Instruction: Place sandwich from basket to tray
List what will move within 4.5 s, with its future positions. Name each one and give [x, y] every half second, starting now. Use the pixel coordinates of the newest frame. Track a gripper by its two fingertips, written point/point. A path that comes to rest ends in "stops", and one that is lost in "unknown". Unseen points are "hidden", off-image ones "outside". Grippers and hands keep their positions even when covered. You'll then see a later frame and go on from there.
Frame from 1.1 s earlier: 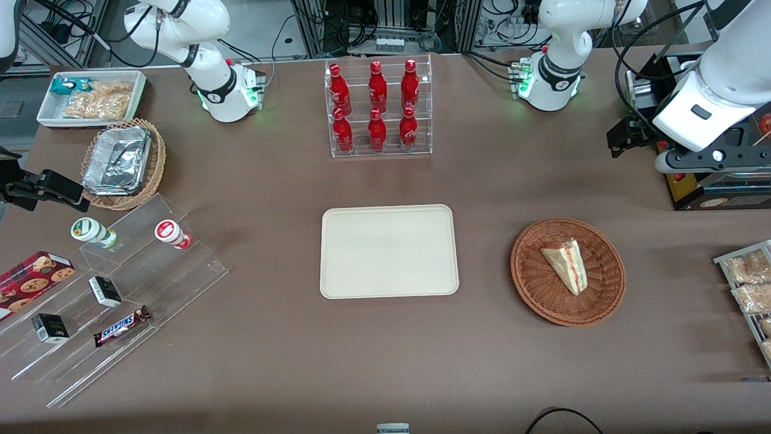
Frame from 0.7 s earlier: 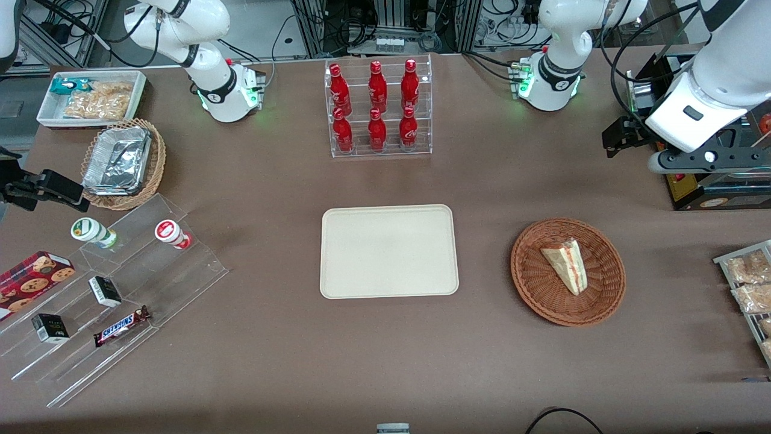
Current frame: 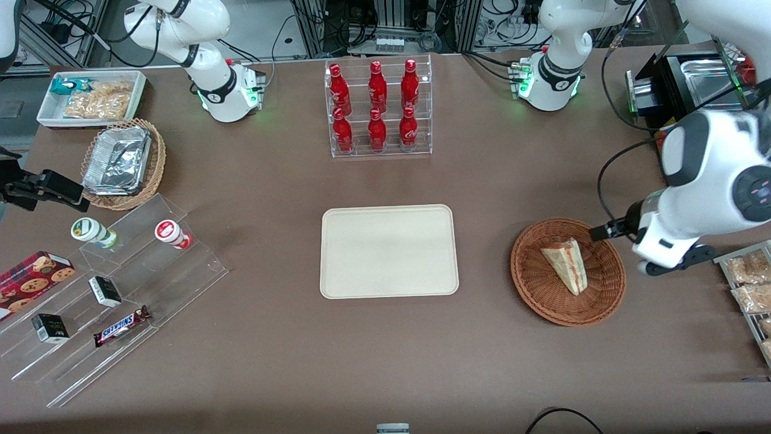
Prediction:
triangular sandwich: [566, 265] [566, 265] [566, 265] [561, 266] [492, 248] hidden hidden hidden hidden [399, 245]
gripper: [596, 232]/[634, 221] [573, 267]/[602, 251] [561, 280]/[587, 263] [558, 273]/[568, 267] [492, 252]/[498, 250] [413, 226]/[419, 226] [397, 241]/[408, 240] [397, 265]/[430, 260] [454, 264]/[493, 253] [548, 234]/[594, 225]

